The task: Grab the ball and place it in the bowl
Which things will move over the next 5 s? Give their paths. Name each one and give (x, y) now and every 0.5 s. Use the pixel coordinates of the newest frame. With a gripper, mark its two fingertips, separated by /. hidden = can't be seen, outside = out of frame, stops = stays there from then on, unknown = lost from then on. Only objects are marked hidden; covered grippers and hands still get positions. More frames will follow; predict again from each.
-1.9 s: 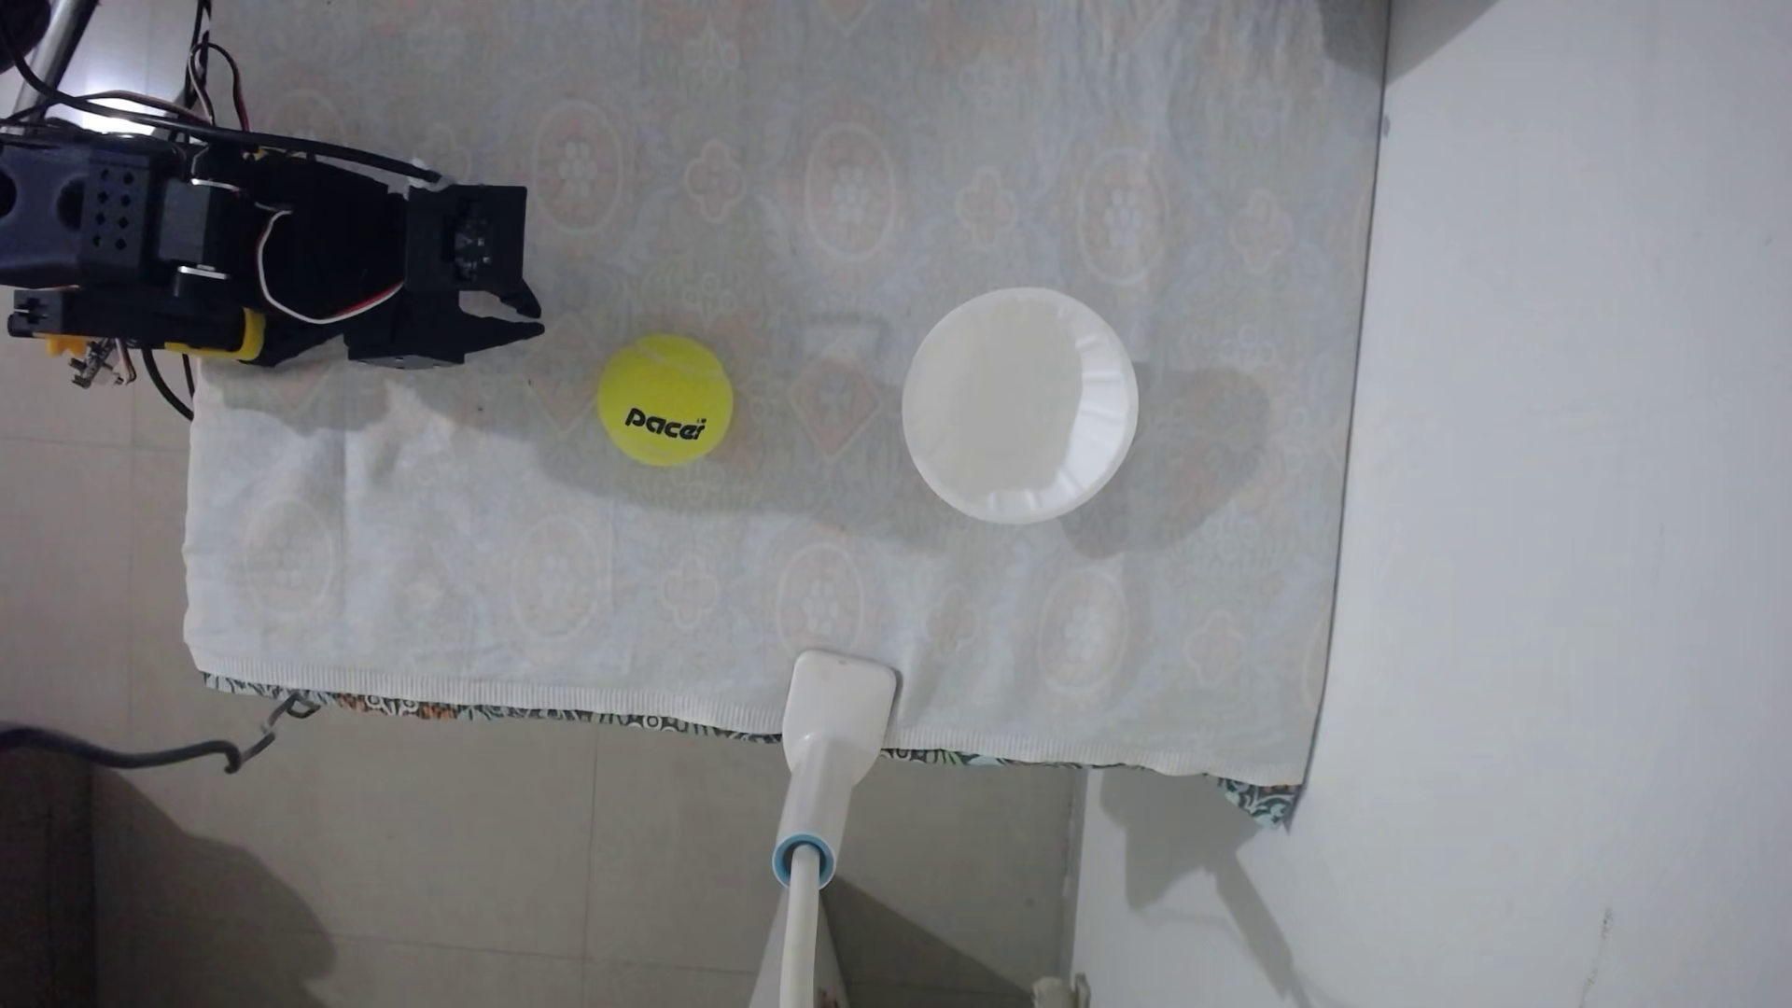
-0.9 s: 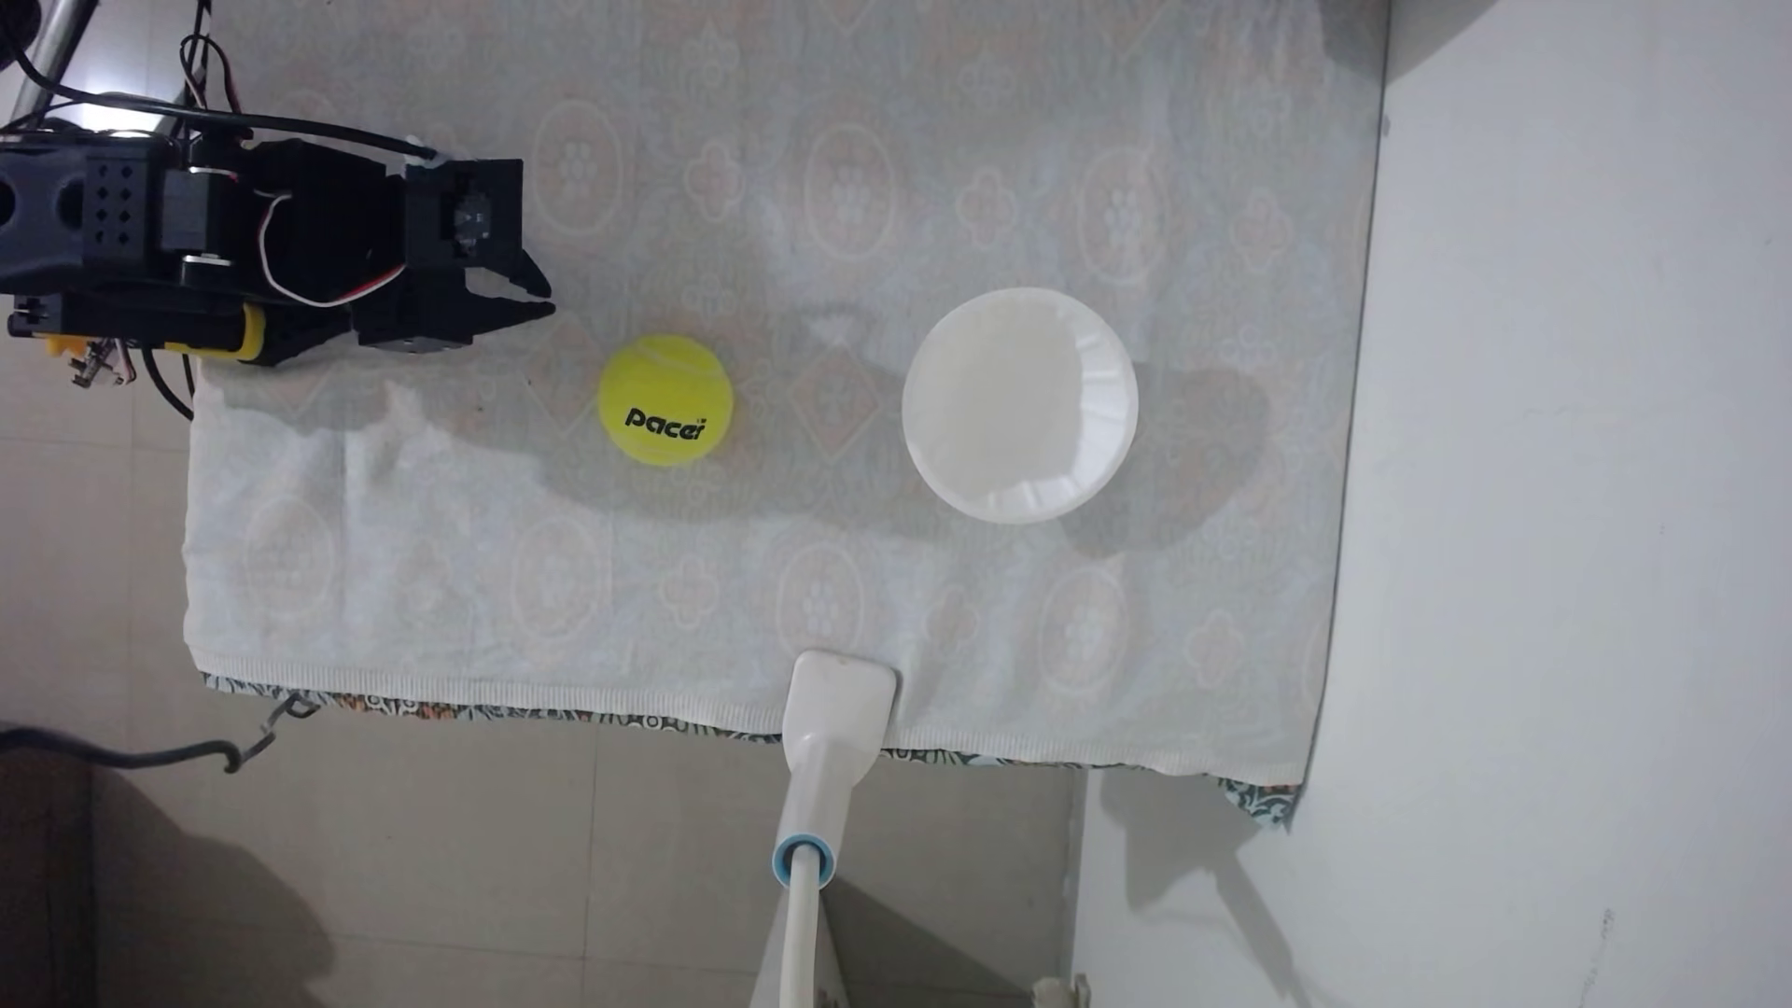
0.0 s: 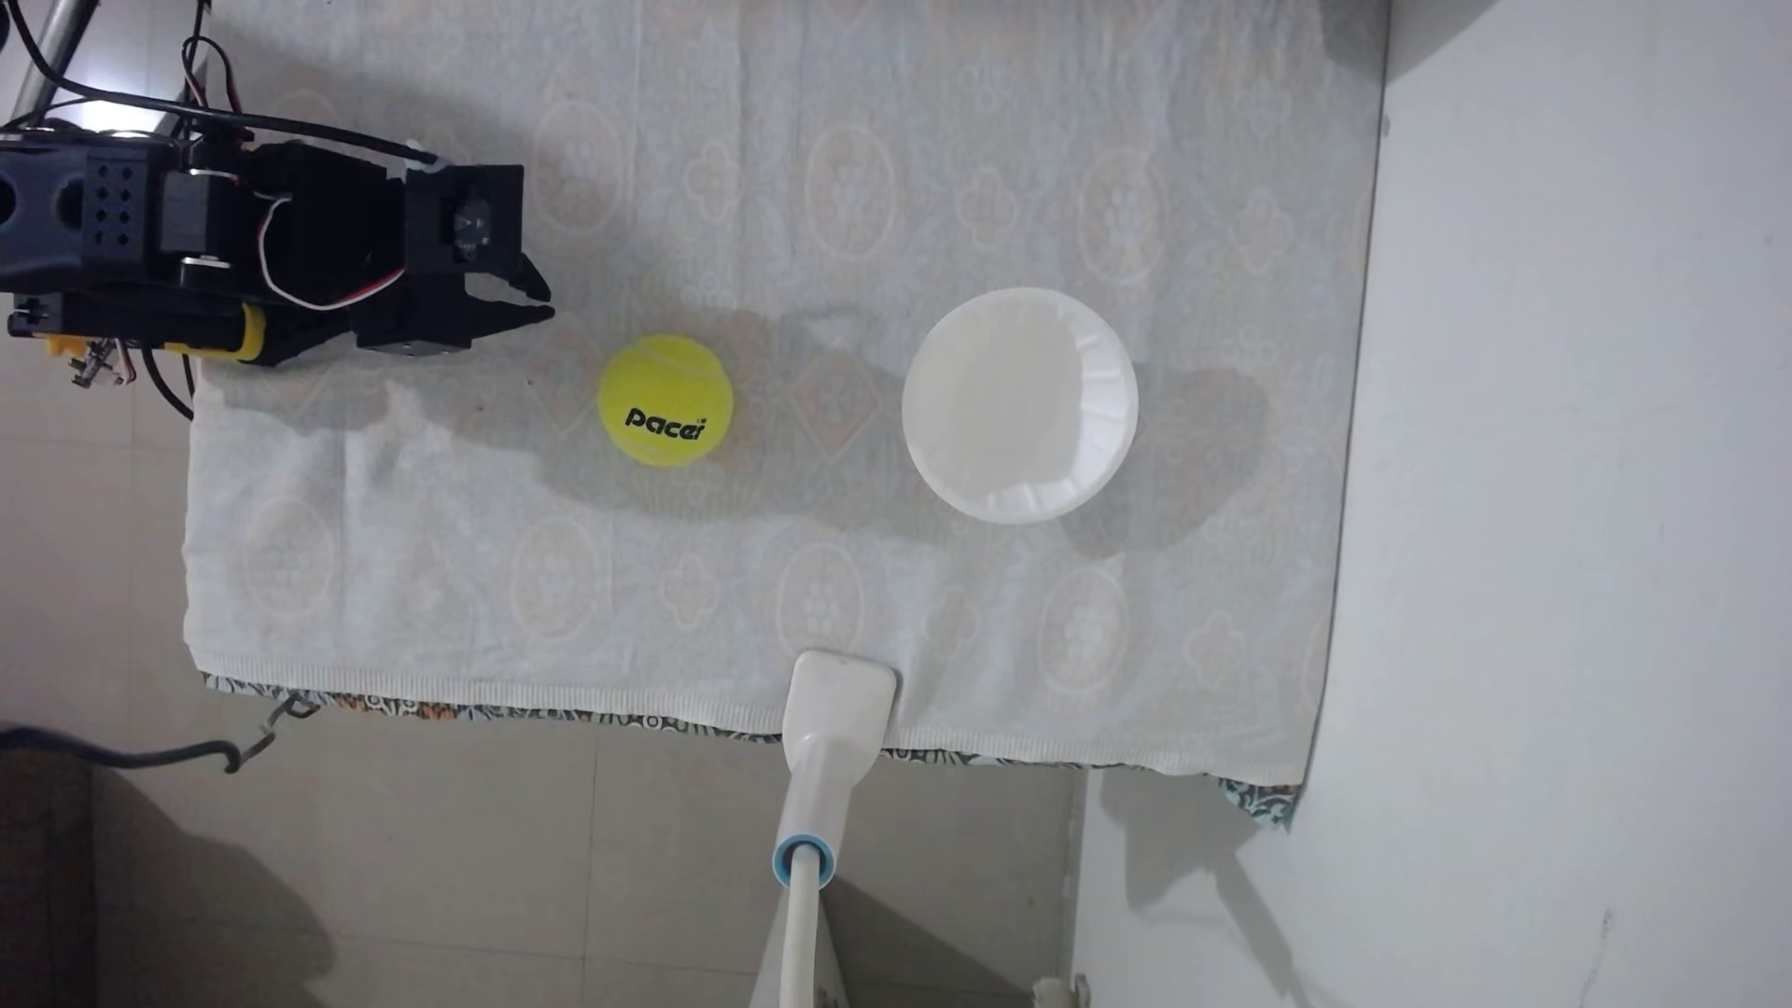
black robot gripper: (552, 300)/(554, 314) (542, 297)/(545, 311) (535, 288)/(541, 302) (531, 276)/(537, 306) (553, 230)/(550, 323) (577, 199)/(564, 347) (608, 225)/(582, 403) (639, 255)/(600, 453) (669, 297)/(620, 477) (702, 330)/(640, 493) (711, 325)/(653, 484)

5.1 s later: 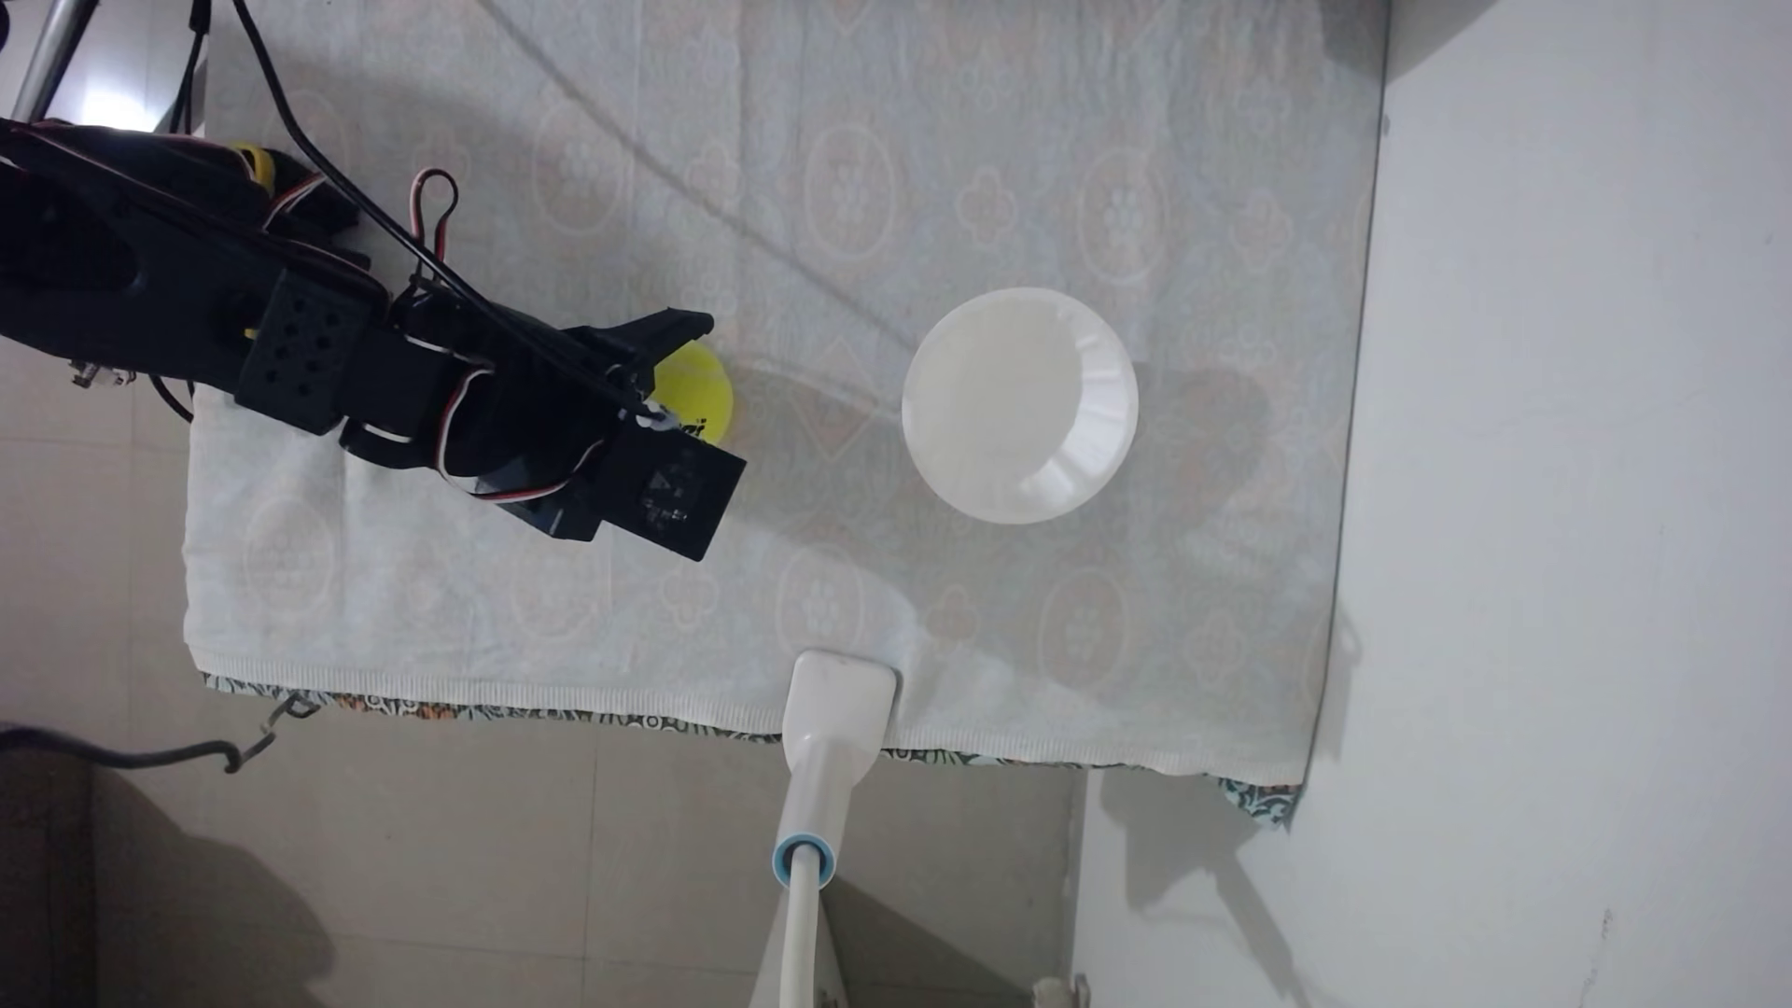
yellow tennis ball: (664, 400) (660, 405) (657, 409) (654, 412) (650, 412) (684, 385) (727, 352) (811, 358) (908, 384) (958, 385) (968, 359)
black robot gripper: (711, 322)/(655, 482) (707, 326)/(651, 485) (703, 331)/(647, 488) (696, 335)/(645, 489) (688, 341)/(649, 488) (721, 306)/(688, 464) (764, 261)/(737, 434) (852, 264)/(819, 445) (952, 294)/(913, 471) (1003, 295)/(964, 472) (1009, 267)/(978, 446)

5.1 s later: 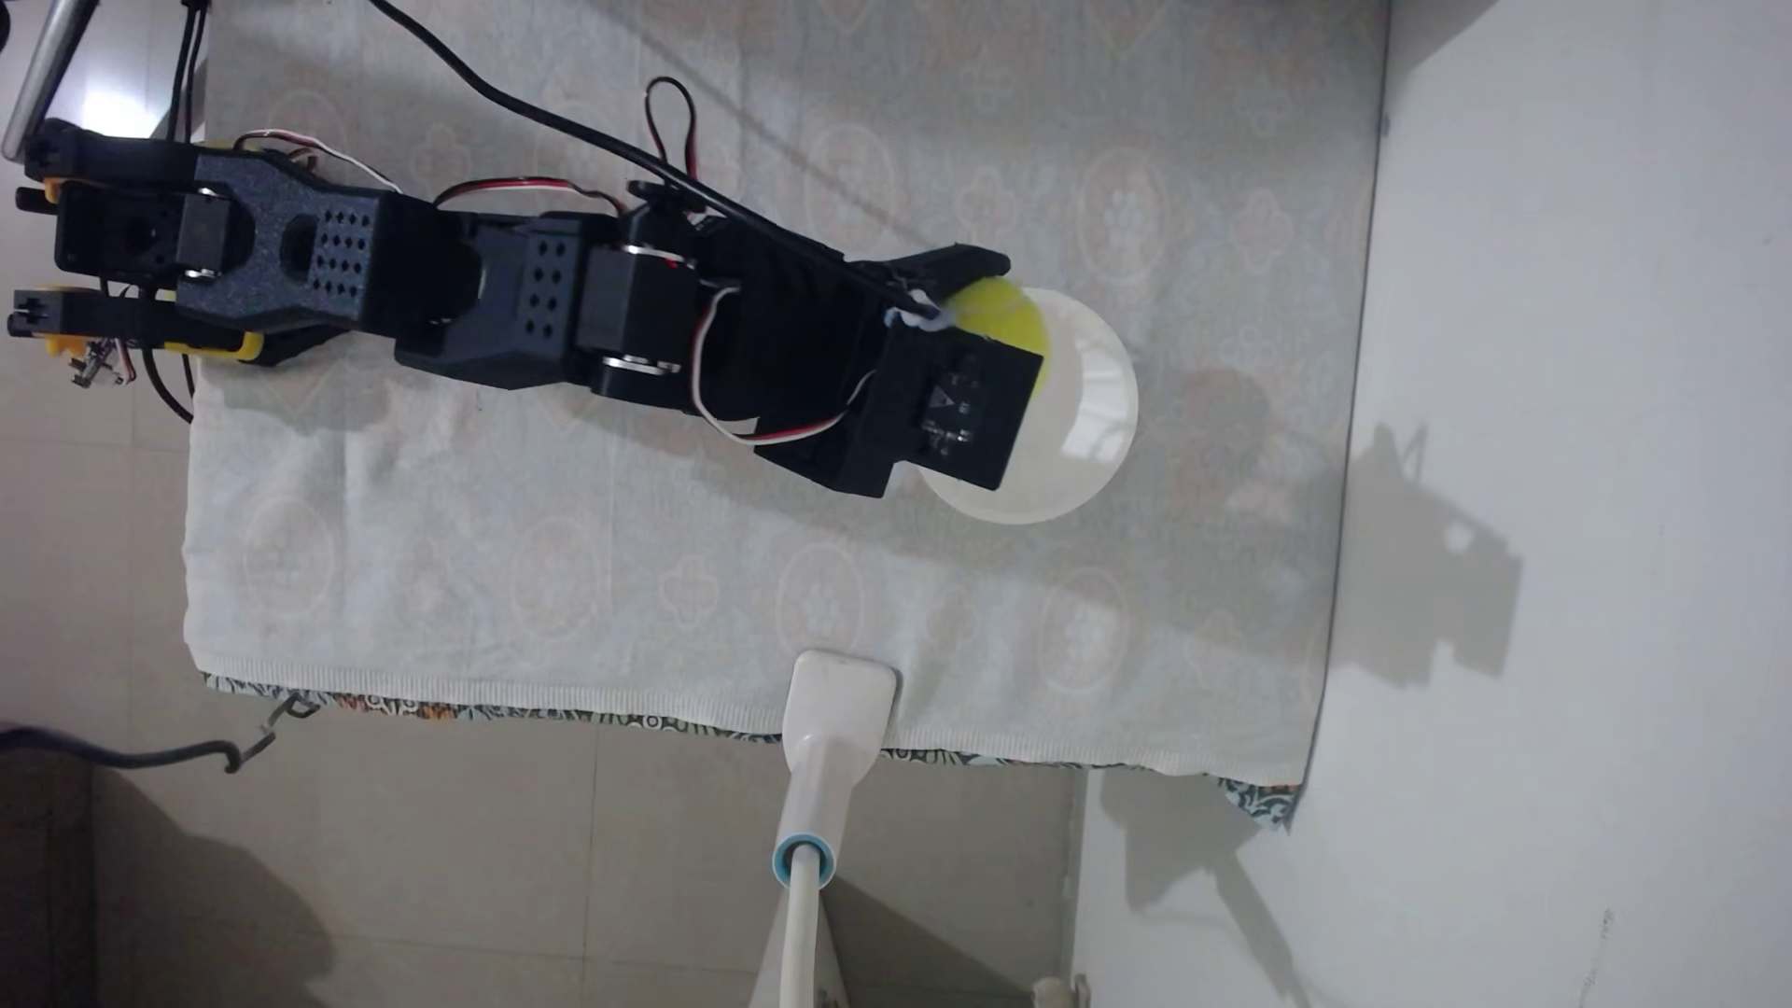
yellow tennis ball: (969, 353) (985, 397) (996, 407) (1016, 424) stops
black robot gripper: (1008, 260)/(980, 440) (1024, 314)/(987, 482) (1031, 312)/(991, 487) (1029, 279)/(986, 487) (993, 244)/(968, 469) (902, 146)/(921, 378) (792, 67)/(834, 288) (701, 58)/(729, 274) (651, 106)/(670, 269) (611, 168)/(622, 266) (571, 230)/(574, 263)

